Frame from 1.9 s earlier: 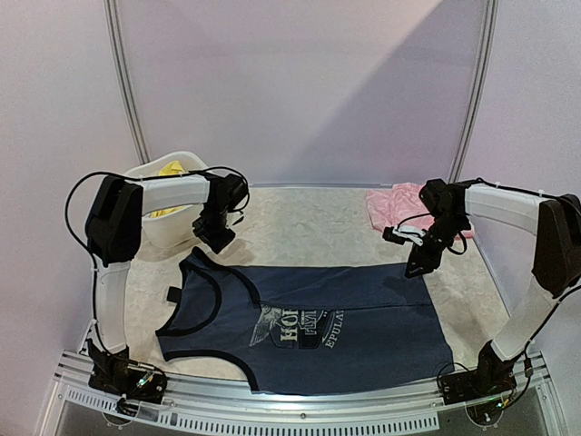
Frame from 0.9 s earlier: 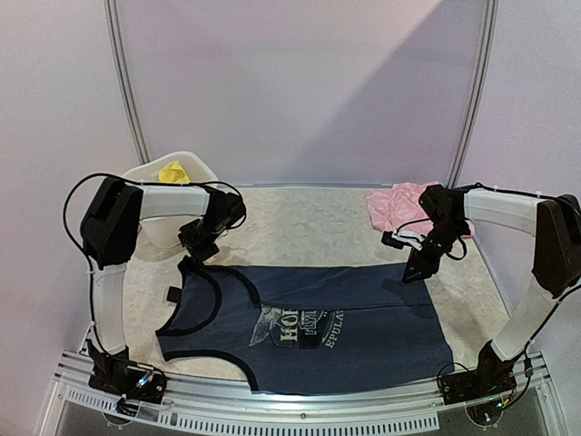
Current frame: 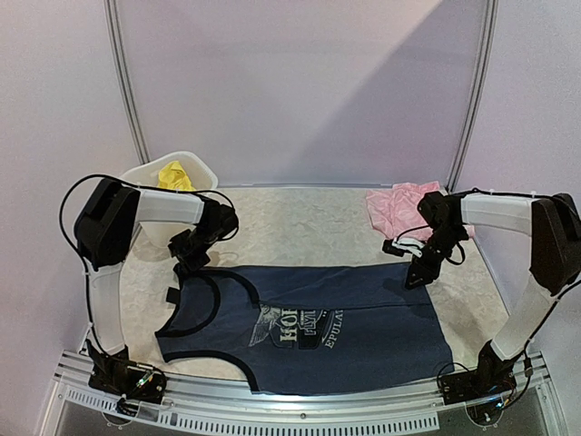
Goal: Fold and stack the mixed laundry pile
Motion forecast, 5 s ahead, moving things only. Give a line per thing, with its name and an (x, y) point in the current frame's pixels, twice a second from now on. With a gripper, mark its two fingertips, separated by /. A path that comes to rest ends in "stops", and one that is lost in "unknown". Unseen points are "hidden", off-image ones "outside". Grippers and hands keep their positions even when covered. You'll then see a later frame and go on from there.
navy printed tank top: (310, 324) (310, 324) (310, 324) (310, 324) (312, 320) (313, 304) stops
robot's left gripper: (174, 258)/(182, 270) (175, 249)/(185, 261) (227, 238)/(238, 256) (240, 269)/(242, 272) (240, 276)/(243, 278) (246, 260)/(249, 263) (241, 238)/(247, 244) (194, 196)/(228, 212) (235, 236)/(258, 259) (251, 269)/(264, 295) (244, 279)/(254, 305)
robot's right gripper: (407, 288)/(410, 281) (411, 290)/(414, 283) (436, 315)/(435, 303) (408, 266)/(408, 266) (406, 275)/(406, 275) (407, 263)/(407, 262) (417, 252)/(419, 249) (430, 226)/(448, 201) (454, 326)/(451, 306) (455, 352)/(449, 338) (454, 356)/(449, 346)

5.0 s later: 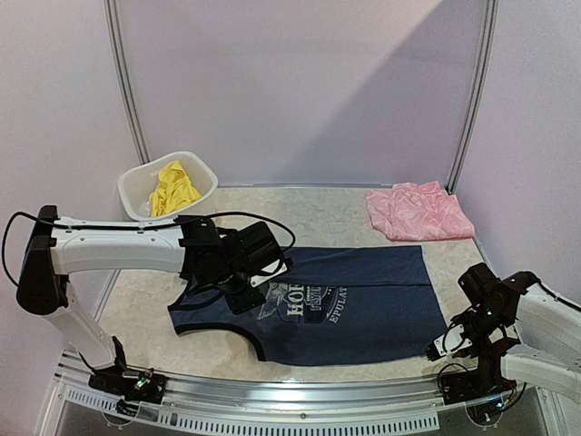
navy printed tank top: (314, 301) (314, 301) (314, 301) (314, 301) (313, 298) (310, 293) (308, 289) (307, 287) (305, 285) stops
robot's left gripper: (244, 278)/(255, 304) (258, 325)/(256, 351) (261, 351)/(257, 367) (262, 357)/(259, 370) (262, 357)/(262, 357) (256, 319)/(256, 319) (270, 298)/(270, 298) (269, 299)/(269, 300) (263, 297)/(263, 297) (264, 288)/(264, 288) (263, 285)/(263, 287)
robot's right gripper: (454, 356)/(449, 345) (449, 341)/(448, 340) (449, 337)/(449, 337) (449, 336)/(449, 335) (448, 329)/(448, 328) (445, 303)/(445, 302) (444, 294)/(444, 293) (448, 287)/(448, 286) (444, 280)/(444, 280) (435, 274)/(435, 274) (430, 272)/(431, 270)

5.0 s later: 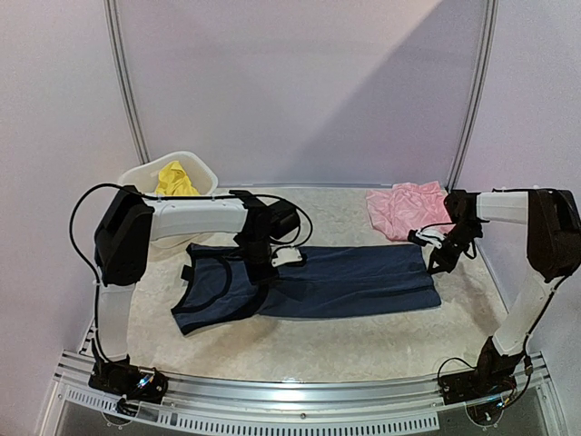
robot's left gripper: (263, 283)/(264, 285) (261, 274)/(264, 282) (209, 286)/(214, 301) (182, 316)/(182, 331) (186, 328)/(185, 339) (188, 328)/(188, 328) (185, 298)/(185, 298) (190, 285)/(190, 285) (192, 283)/(192, 283) stops
robot's right gripper: (430, 272)/(431, 271) (426, 270)/(432, 263) (432, 246)/(439, 237) (430, 251)/(437, 241) (430, 251)/(436, 241) (430, 252)/(436, 242) (429, 250)/(435, 241) (428, 256)/(433, 247) (426, 283)/(427, 275) (427, 290)/(428, 281) (426, 281)/(427, 273)

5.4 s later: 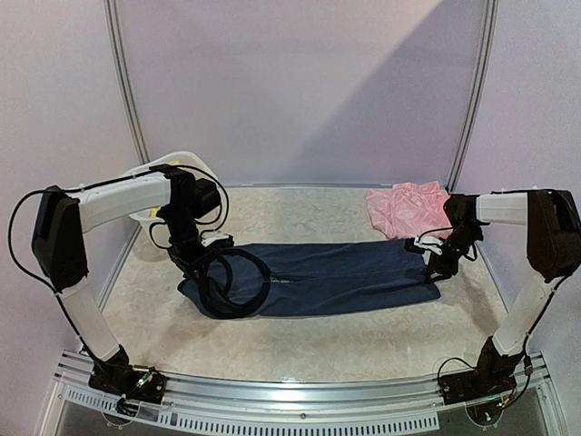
robot's left gripper: (202, 286)/(203, 286) (213, 286)/(215, 289) (180, 295)/(183, 305) (190, 249)/(201, 271) (208, 281)/(210, 305) (201, 298)/(198, 319) (186, 309)/(186, 310) (183, 292)/(183, 292) (186, 289)/(186, 289) (184, 288)/(184, 289) (184, 300)/(189, 303)
robot's right gripper: (427, 281)/(428, 273) (430, 277)/(432, 267) (429, 270)/(430, 261) (429, 271)/(431, 262) (429, 271)/(431, 261) (428, 273)/(430, 263) (428, 275)/(430, 265) (430, 280)/(431, 270) (426, 278)/(427, 268) stops

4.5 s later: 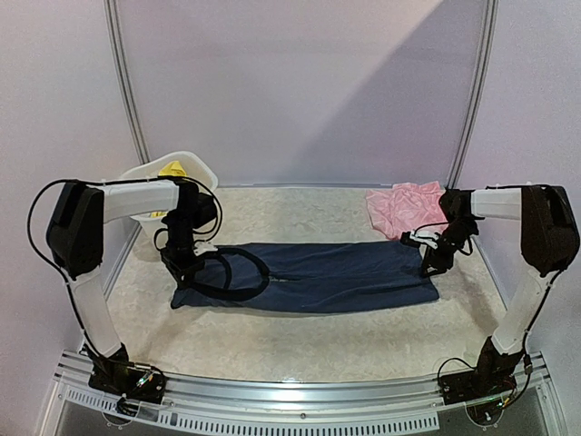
robot's left gripper: (184, 289)/(185, 289) (184, 300)/(189, 304) (180, 260)/(189, 267) (184, 246)/(193, 255) (253, 241)/(263, 252) (244, 240)/(259, 249) (328, 239)/(342, 246) (382, 261)/(395, 270) (393, 275)/(402, 292) (393, 295)/(398, 312) (364, 292)/(371, 311)
robot's right gripper: (422, 276)/(424, 267) (421, 274)/(424, 266) (424, 268)/(428, 260) (426, 257)/(431, 249) (426, 248)/(432, 241) (421, 238)/(429, 233) (414, 237)/(422, 233) (413, 244)/(421, 241) (408, 241)/(415, 240) (407, 241)/(411, 240) (417, 249)/(424, 248)

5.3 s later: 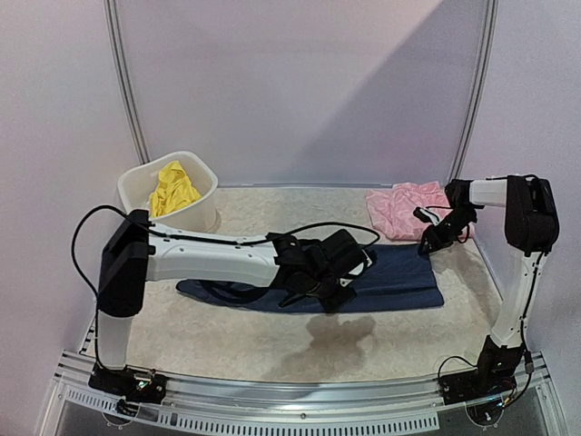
navy printed tank top: (312, 276) (315, 277) (318, 278) (324, 282) (330, 286) (334, 288) (334, 288) (334, 288) (337, 288) stops
robot's left gripper: (335, 280)/(347, 297) (292, 279)/(309, 290) (293, 290)/(308, 300) (302, 287)/(316, 297) (304, 291)/(315, 305) (245, 239)/(266, 248) (195, 270)/(216, 262) (199, 276)/(213, 267) (226, 260)/(227, 259) (232, 246)/(232, 245) (220, 249)/(225, 247)
robot's right gripper: (421, 254)/(428, 251) (442, 232)/(453, 226) (405, 250)/(412, 242) (422, 273)/(427, 262) (430, 291)/(434, 279) (430, 272)/(436, 260) (428, 272)/(434, 260) (428, 272)/(434, 261) (429, 272)/(435, 260) (431, 271)/(437, 260) (428, 276)/(434, 266)

